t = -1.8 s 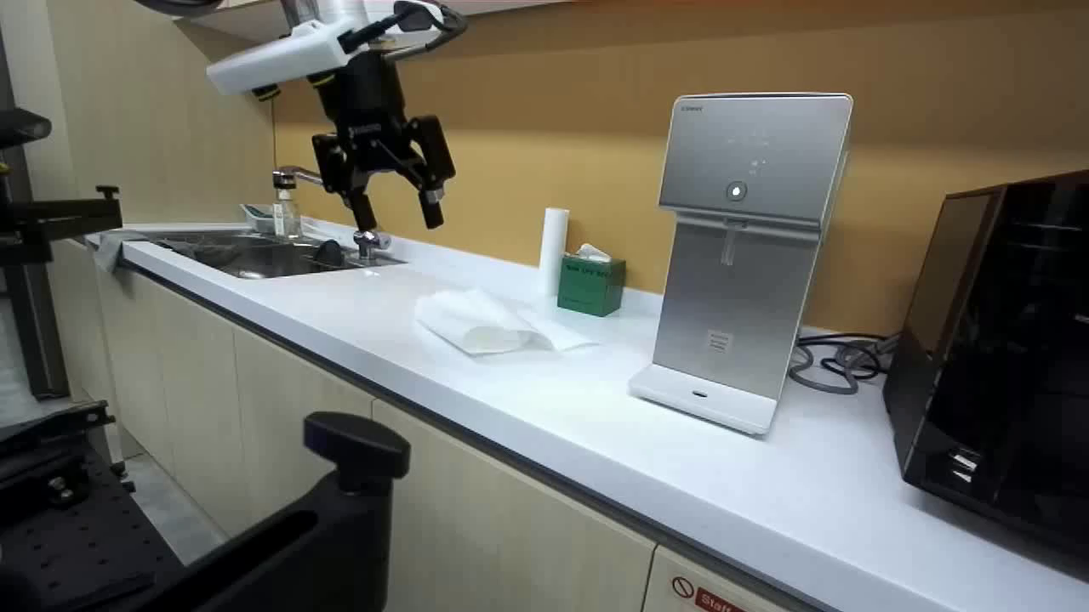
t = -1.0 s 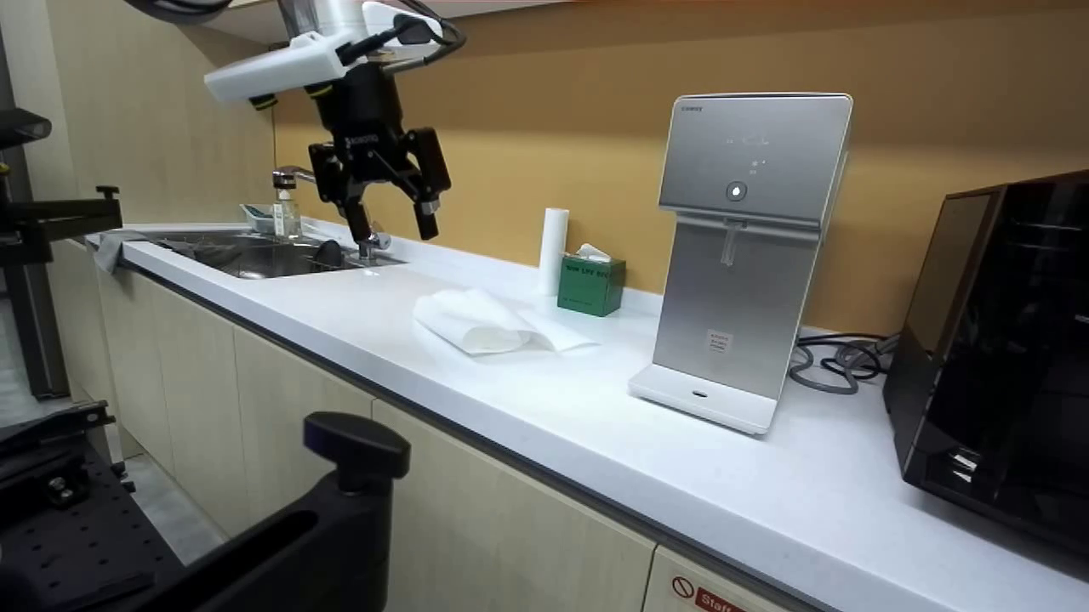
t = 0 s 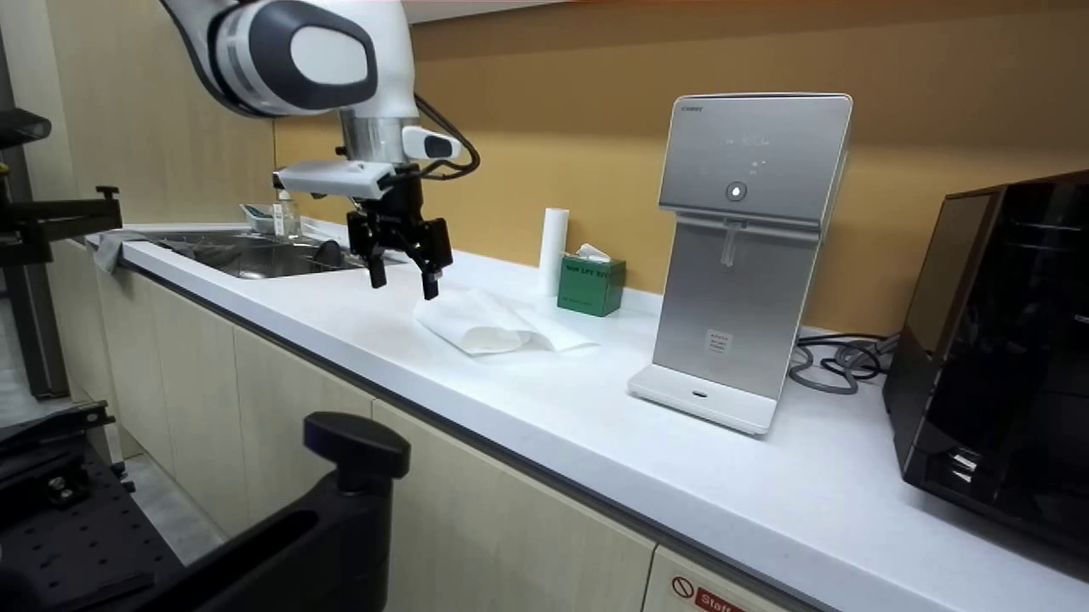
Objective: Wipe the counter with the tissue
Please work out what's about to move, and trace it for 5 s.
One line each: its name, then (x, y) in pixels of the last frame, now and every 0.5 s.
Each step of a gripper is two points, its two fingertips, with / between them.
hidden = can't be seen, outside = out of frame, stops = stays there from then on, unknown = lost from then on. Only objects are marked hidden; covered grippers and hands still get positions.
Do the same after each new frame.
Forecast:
white tissue: (492, 323) (492, 323) (492, 323) (492, 326) (496, 329) (511, 331) (552, 349) (560, 362) (510, 354) (459, 347) (482, 359)
gripper: (431, 297)/(382, 287) (486, 291)/(445, 286) (500, 287)/(459, 283) (492, 316)/(451, 310) (478, 339)/(454, 334) (476, 339)/(473, 339) (525, 359)/(522, 358) (563, 393)/(560, 393) (477, 373)/(474, 373) (406, 355)/(402, 354) (451, 370)/(447, 369)

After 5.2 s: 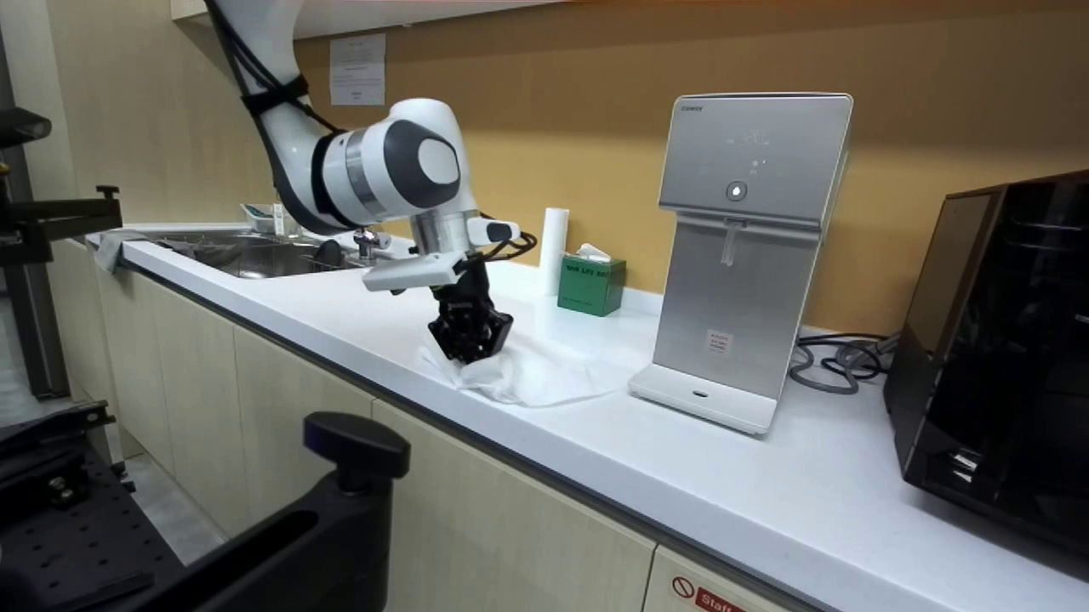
white tissue: (517, 371) (549, 383) (504, 359) (445, 341) (423, 328) (444, 315) (485, 307) (522, 306) (555, 309) (515, 324) (479, 338)
gripper: (485, 385)/(482, 385) (521, 400)/(517, 399) (474, 373)/(470, 373) (411, 354)/(407, 353) (396, 341)/(392, 341) (428, 326)/(425, 326) (473, 316)/(471, 317) (507, 313)/(505, 313) (539, 321)/(537, 321) (514, 332)/(510, 333) (445, 352)/(441, 351)

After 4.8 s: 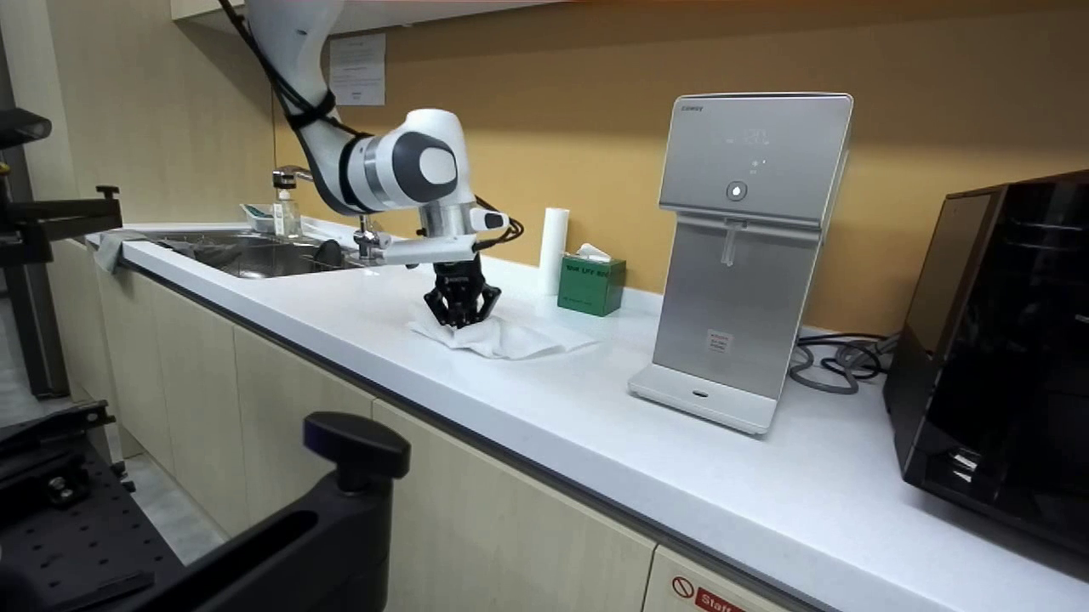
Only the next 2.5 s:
white tissue: (492, 333) (459, 346) (469, 341) (484, 333) stops
gripper: (474, 345)/(470, 345) (427, 360)/(423, 359) (444, 355)/(440, 354) (462, 343)/(459, 343) (478, 327)/(453, 325) (510, 284)/(466, 284)

